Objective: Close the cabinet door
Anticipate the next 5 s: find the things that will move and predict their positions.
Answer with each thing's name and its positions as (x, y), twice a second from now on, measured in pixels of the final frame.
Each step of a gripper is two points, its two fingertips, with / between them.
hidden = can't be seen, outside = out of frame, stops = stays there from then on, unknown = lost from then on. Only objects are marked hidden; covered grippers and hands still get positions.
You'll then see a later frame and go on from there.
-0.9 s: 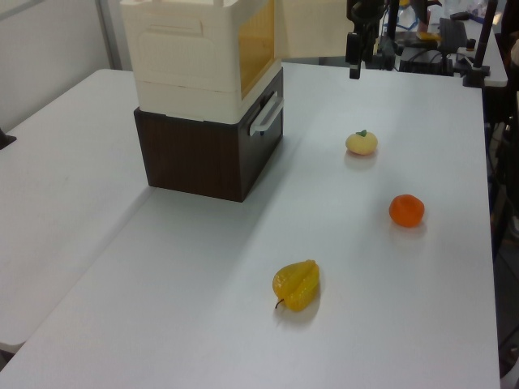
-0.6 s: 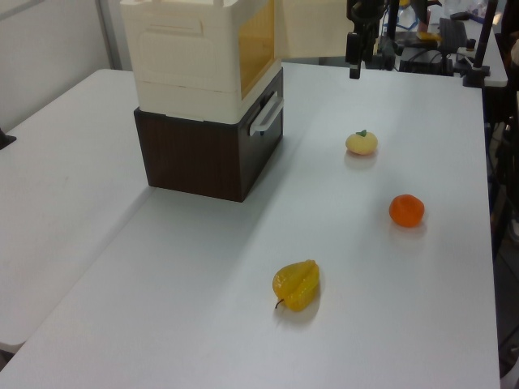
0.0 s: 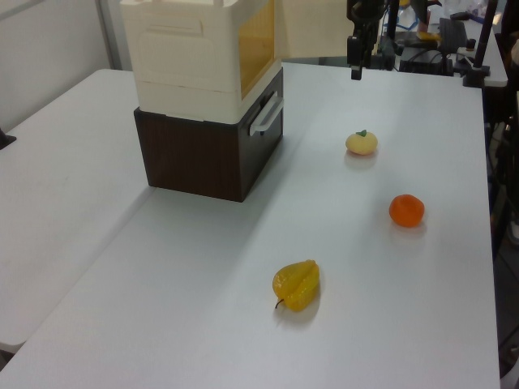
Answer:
cream cabinet door: (330, 26) (330, 26) (330, 26) (330, 26) (330, 26) (330, 26) (323, 34) (301, 44) (269, 48) (261, 48) (261, 48)
gripper: (366, 67)/(357, 79) (362, 76)/(362, 76) (354, 55)/(354, 55) outside outside outside (334, 1)/(334, 1) (302, 17)/(302, 17) (280, 20)/(279, 20) (287, 39)/(287, 39) (335, 63)/(335, 63)

